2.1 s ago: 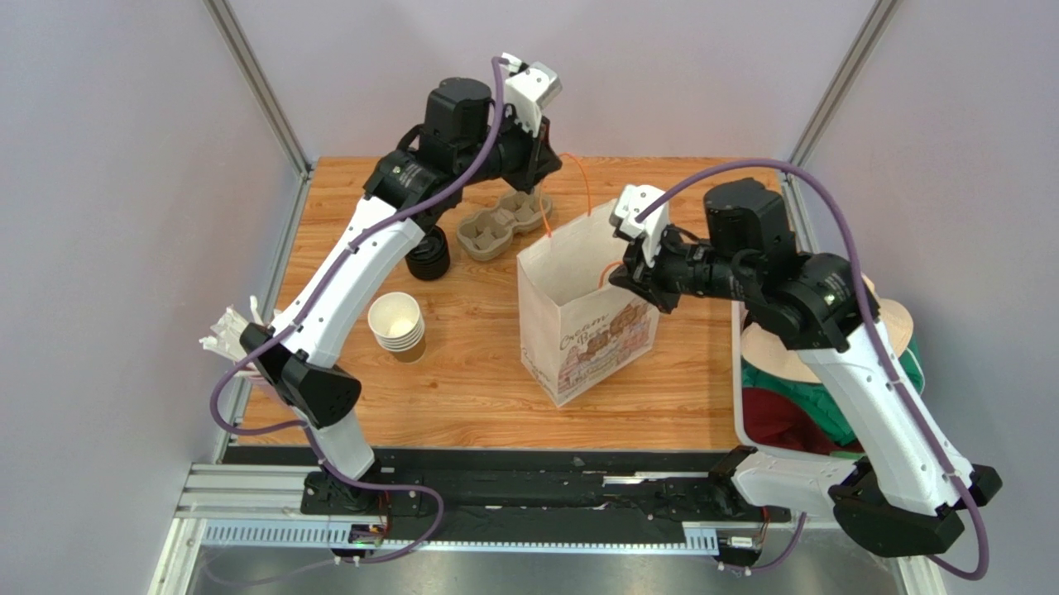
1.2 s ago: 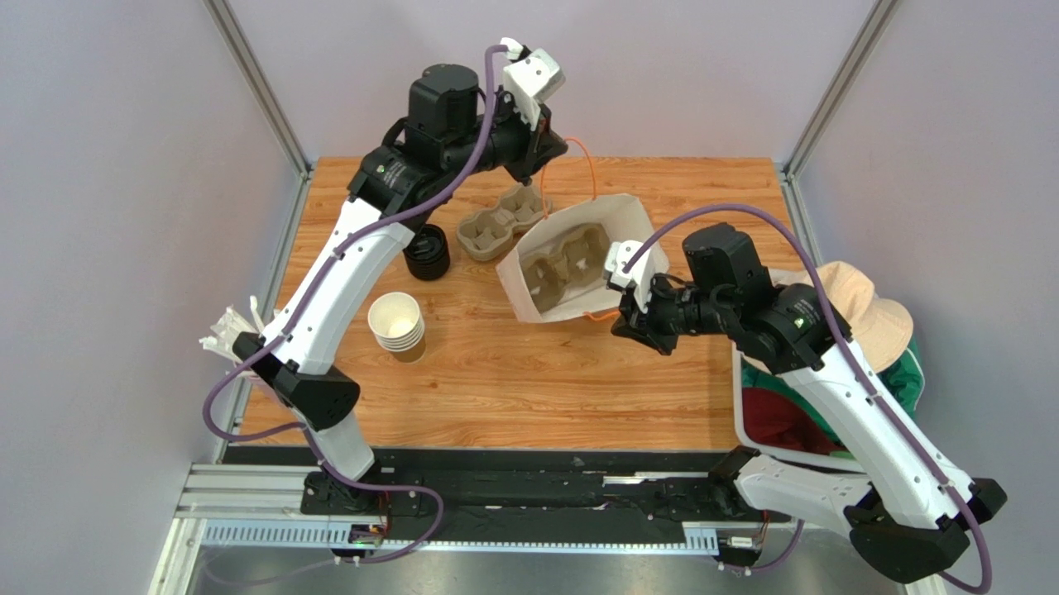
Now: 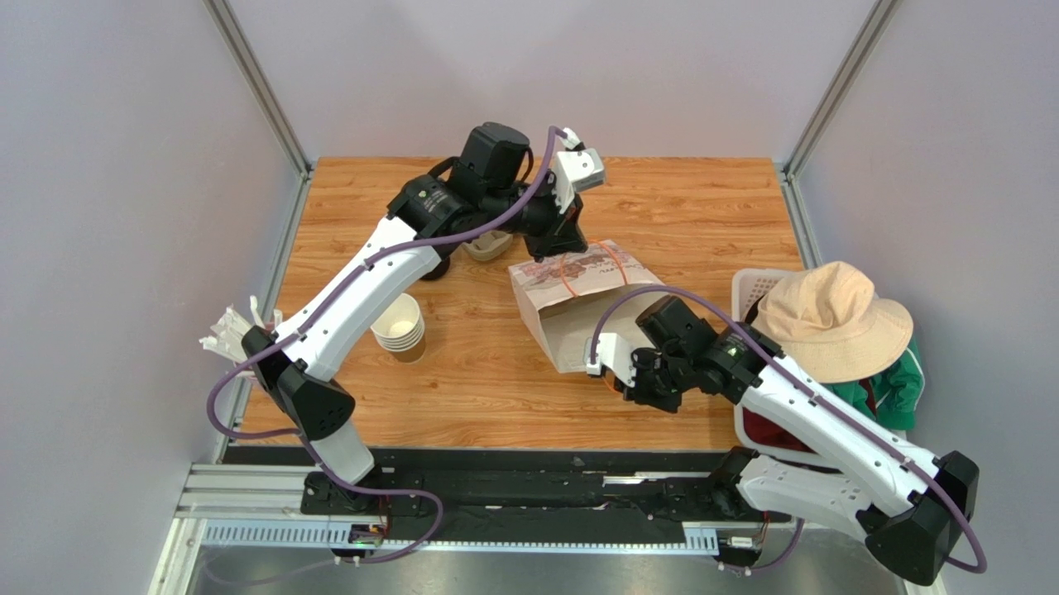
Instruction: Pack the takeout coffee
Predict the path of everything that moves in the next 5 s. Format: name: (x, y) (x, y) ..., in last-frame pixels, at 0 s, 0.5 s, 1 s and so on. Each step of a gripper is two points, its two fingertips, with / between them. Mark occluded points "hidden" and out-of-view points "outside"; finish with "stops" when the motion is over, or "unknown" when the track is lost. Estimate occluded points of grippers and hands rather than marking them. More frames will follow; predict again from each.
paper bag with orange handles: (586, 306) (588, 291) (594, 280) (604, 301) (601, 290) (596, 288) (600, 263) (612, 304) (612, 300) (613, 269) (602, 262)
brown pulp cup carrier: hidden (575, 285) (577, 289) hidden hidden (591, 294) (586, 264) hidden hidden (597, 279) hidden
robot's left gripper: (587, 247)/(587, 247) (590, 207)/(590, 207) (586, 166)/(586, 166) (570, 182)/(570, 182) (561, 154)/(561, 154) (563, 180)/(563, 180) (588, 166)/(588, 166) (608, 239)/(608, 239) (606, 231)/(606, 231) (581, 145)/(614, 179) (504, 98)/(549, 125)
robot's right gripper: (637, 402)/(637, 402) (627, 349)/(627, 349) (631, 279)/(631, 279) (635, 282)/(635, 282) (652, 241)/(652, 241) (642, 276)/(642, 276) (647, 340)/(647, 340) (672, 393)/(672, 393) (671, 385)/(671, 385) (650, 305)/(651, 304) (620, 274)/(659, 235)

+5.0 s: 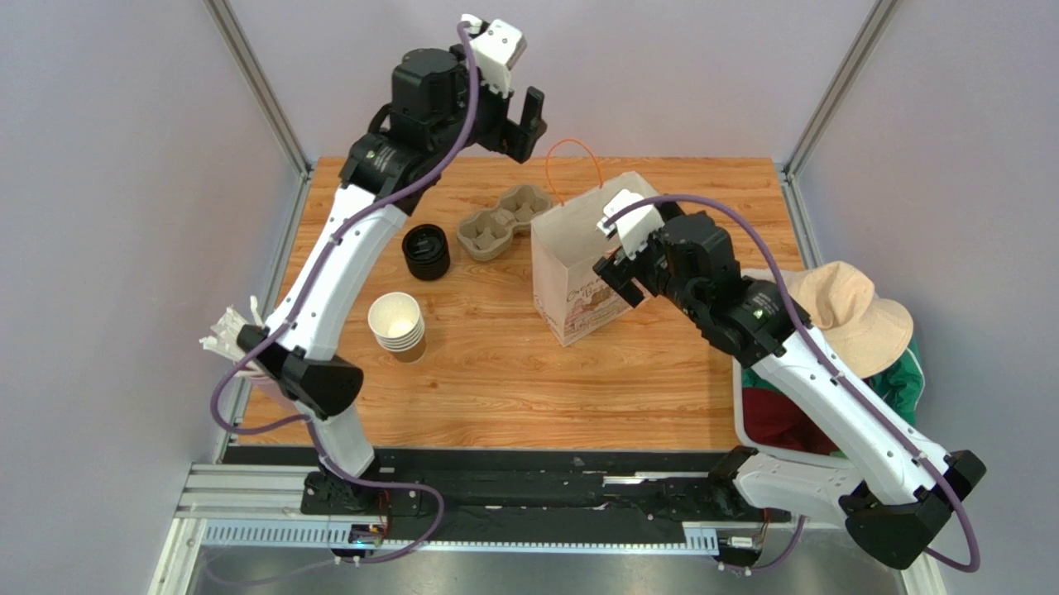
paper bag with orange handles: (601, 261) (601, 261) (601, 261) (597, 237) (627, 197) (638, 192) stops
robot's left gripper: (500, 98)/(546, 125) (457, 177)/(496, 205) (407, 172)/(451, 202) (408, 180)/(450, 210) (408, 183)/(451, 212) (408, 184)/(451, 212) (410, 188)/(451, 216) (401, 186)/(444, 214) (389, 224)/(424, 256) (393, 284)/(418, 319) (396, 305)/(414, 331)
robot's right gripper: (620, 268)/(660, 228) (610, 160)/(666, 127) (575, 158)/(609, 138) (607, 132)/(608, 132) (659, 104)/(659, 103) (668, 103)/(669, 103) (670, 110)/(688, 105) (672, 98)/(729, 83) (655, 195)/(706, 155) (604, 304)/(632, 264) (600, 305)/(628, 264)

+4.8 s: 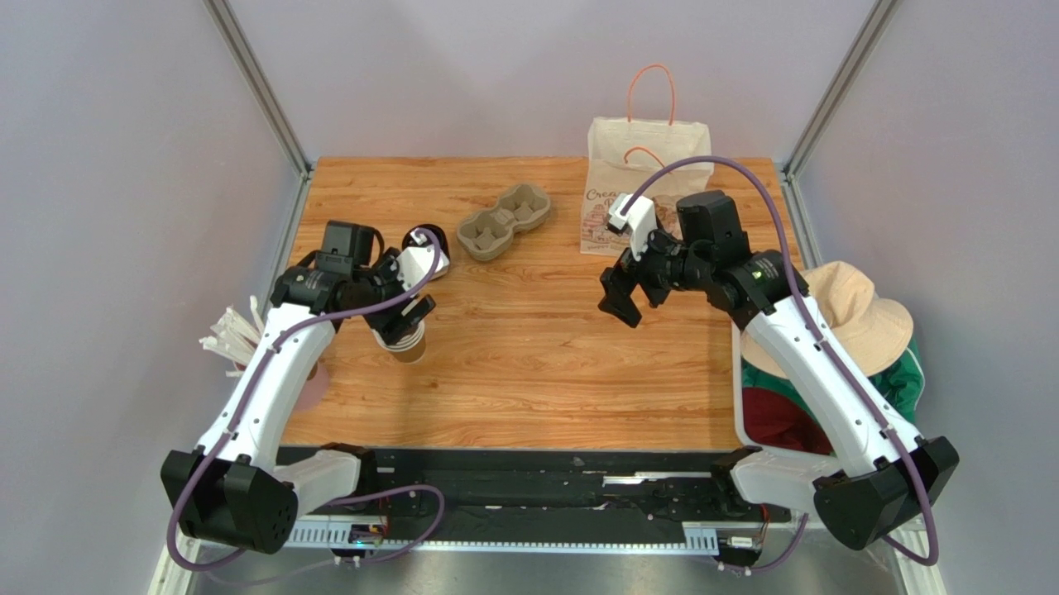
brown paper coffee cup: (395, 319) (395, 319) (395, 319) (395, 319) (398, 319) (399, 315) (399, 300) (424, 263) hidden (564, 301) (569, 311)
robot's left gripper: (394, 301)/(414, 330) (403, 317)/(415, 339) (407, 329)/(414, 342) (410, 330)/(412, 334) (411, 332)/(411, 332) (406, 323)/(406, 323) (402, 294)/(402, 294) (427, 271)/(427, 271) (519, 298)/(519, 298) (565, 310)/(565, 310) (577, 326)/(577, 326)
robot's right gripper: (600, 306)/(627, 264) (601, 306)/(629, 265) (602, 304)/(630, 263) (602, 306)/(630, 266) (602, 306)/(630, 265) (603, 305)/(631, 265) (603, 302)/(632, 262) (617, 282)/(653, 244) (674, 238)/(727, 212) stops

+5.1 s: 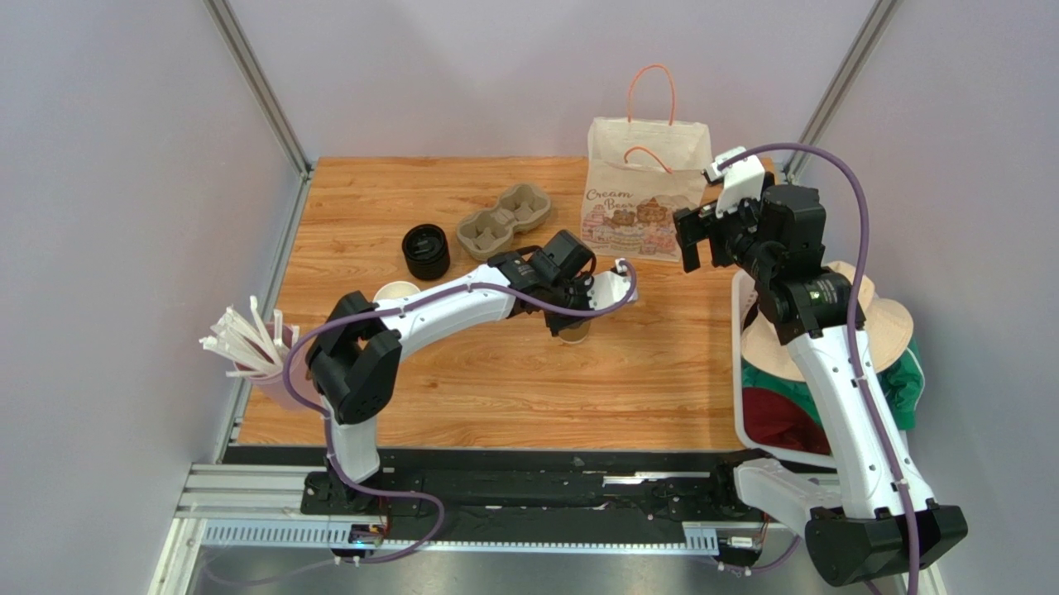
black plastic cup lid: (425, 245) (425, 245) hidden (425, 245) (425, 245) (425, 245) (425, 245) (425, 244) (425, 235) (440, 206) (487, 183)
robot's left gripper: (578, 326)/(578, 327) (571, 299)/(578, 332) (475, 214)/(502, 250) (426, 227)/(458, 247) (432, 236)/(454, 250) (436, 244)/(450, 252) (438, 246)/(447, 252) (440, 247)/(443, 249) (440, 238)/(442, 240) (455, 201)/(458, 203) (487, 210)/(487, 212)
robot's right gripper: (679, 236)/(732, 213) (677, 238)/(730, 215) (674, 239)/(725, 215) (671, 240)/(722, 216) (669, 242)/(719, 218) (668, 244)/(717, 219) (667, 244)/(717, 220) (667, 244)/(716, 220) (665, 245)/(714, 220) (637, 252)/(677, 221) (589, 214)/(614, 179)

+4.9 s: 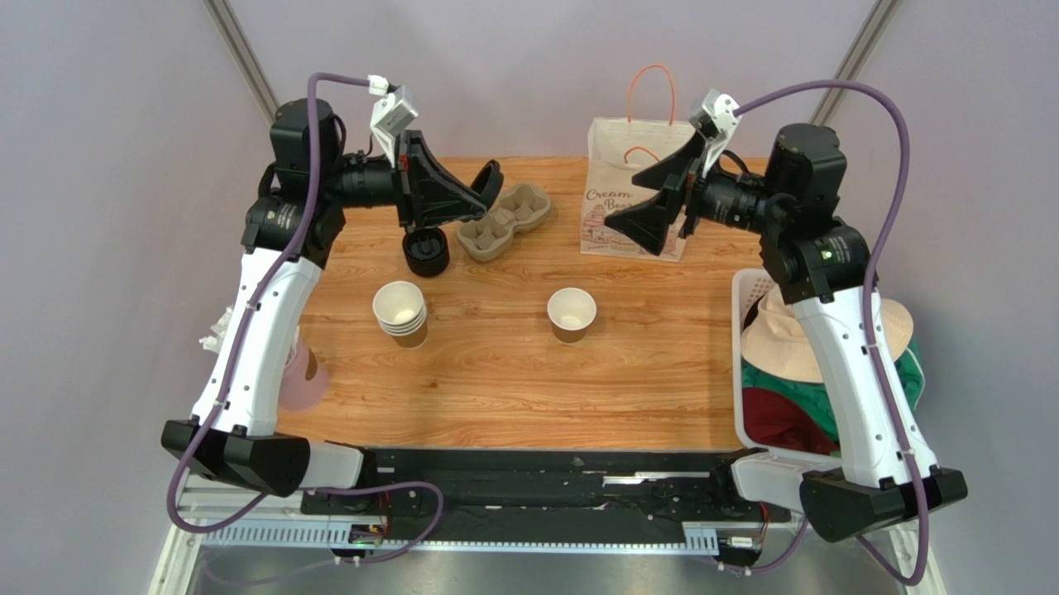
black plastic cup lid: (485, 183) (494, 182) (499, 175) (501, 168) (501, 168) (501, 171) (501, 172) (505, 175) (522, 188) (575, 238) (588, 298)
robot's left gripper: (484, 204)/(484, 207) (489, 206)/(488, 208) (494, 181)/(493, 183) (497, 172)/(497, 173) (501, 176)/(501, 178) (501, 179)/(501, 180) (501, 179)/(501, 180) (502, 178)/(502, 186) (481, 160)/(487, 177) (422, 173)/(457, 200) (413, 194)/(449, 221)
robot's right gripper: (606, 218)/(632, 179) (556, 211)/(579, 184) (526, 181)/(536, 186) (520, 172)/(523, 178) (504, 184)/(505, 189) (505, 178)/(504, 182) (500, 182)/(499, 185) (499, 185)/(499, 185) (534, 191)/(534, 191) (601, 242)/(601, 242) (605, 288)/(606, 288)

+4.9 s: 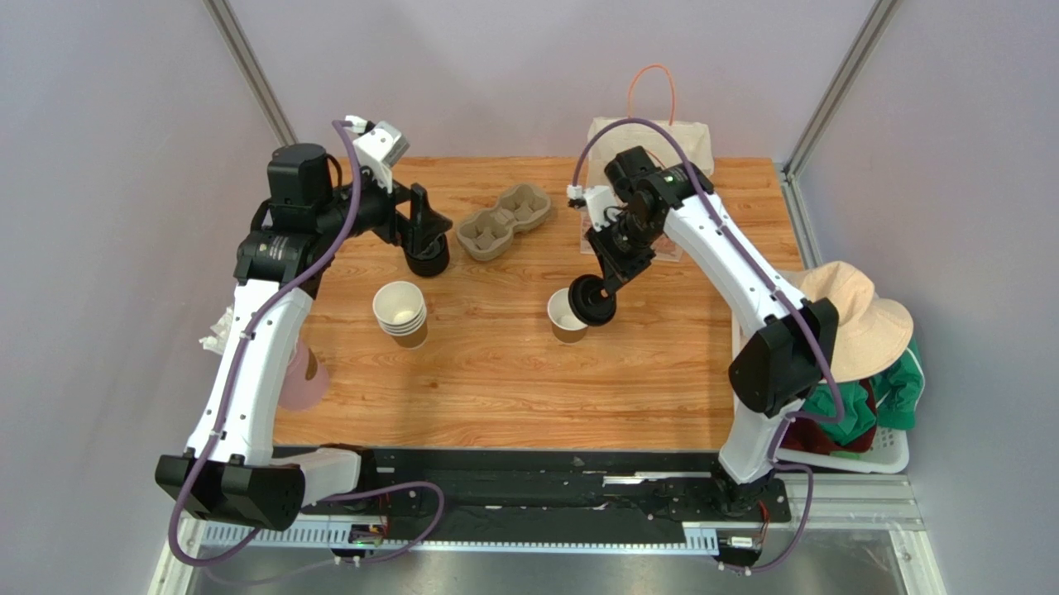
black plastic cup lid: (591, 299) (568, 291) (571, 296) (572, 307) stops
robot's left gripper: (413, 194)/(450, 221) (413, 195)/(449, 223) (414, 196)/(449, 223) (416, 196)/(450, 224) (417, 198)/(451, 226) (418, 200)/(451, 228) (419, 201)/(452, 228) (426, 205)/(459, 233) (515, 237)/(540, 259) (537, 270)/(563, 286) (534, 288)/(560, 303)
robot's right gripper: (610, 291)/(610, 291) (585, 278)/(585, 278) (584, 280)/(584, 280) (583, 292)/(583, 291) (586, 291)/(586, 290) (581, 293)/(583, 289) (576, 290)/(580, 278) (567, 285)/(584, 251) (628, 300)/(655, 281) (622, 307)/(649, 300) (601, 293)/(623, 296)

